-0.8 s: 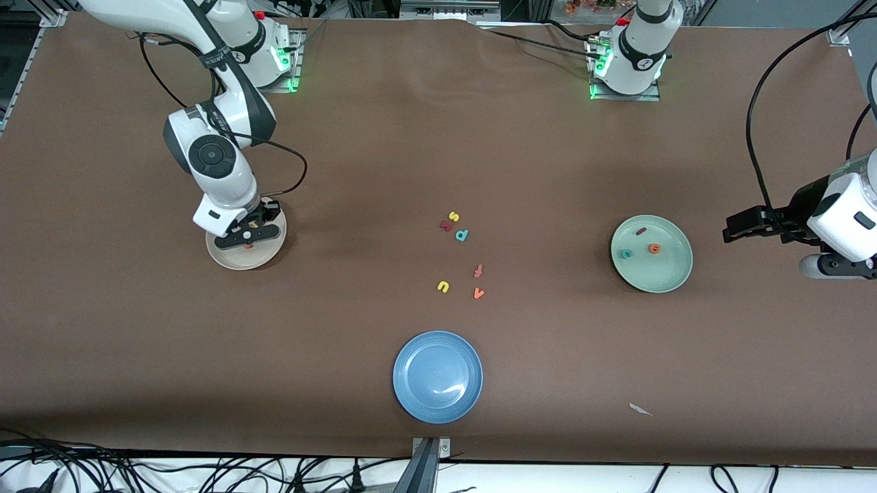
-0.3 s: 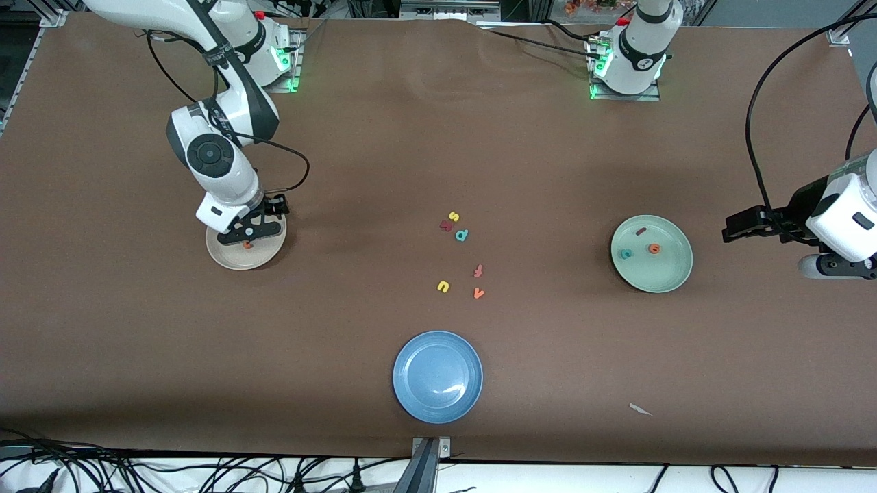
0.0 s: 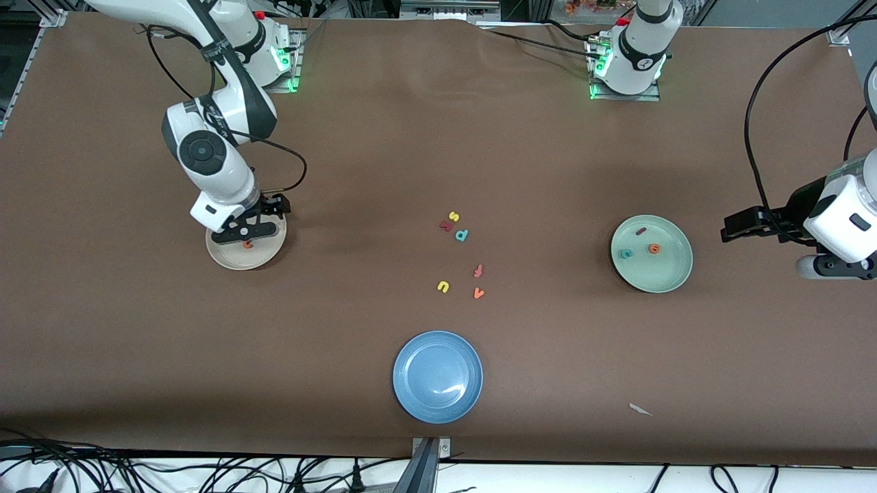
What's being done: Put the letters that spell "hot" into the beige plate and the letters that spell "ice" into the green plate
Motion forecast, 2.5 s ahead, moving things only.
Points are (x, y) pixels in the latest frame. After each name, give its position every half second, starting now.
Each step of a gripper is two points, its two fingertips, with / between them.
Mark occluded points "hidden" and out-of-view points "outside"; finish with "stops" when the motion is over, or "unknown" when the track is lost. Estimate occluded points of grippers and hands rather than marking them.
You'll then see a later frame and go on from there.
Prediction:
robot's right gripper: (240, 222)/(278, 217) (210, 222)/(253, 221) (162, 201)/(210, 204) (104, 185)/(157, 182) (99, 177)/(151, 174) (99, 178)/(153, 173)

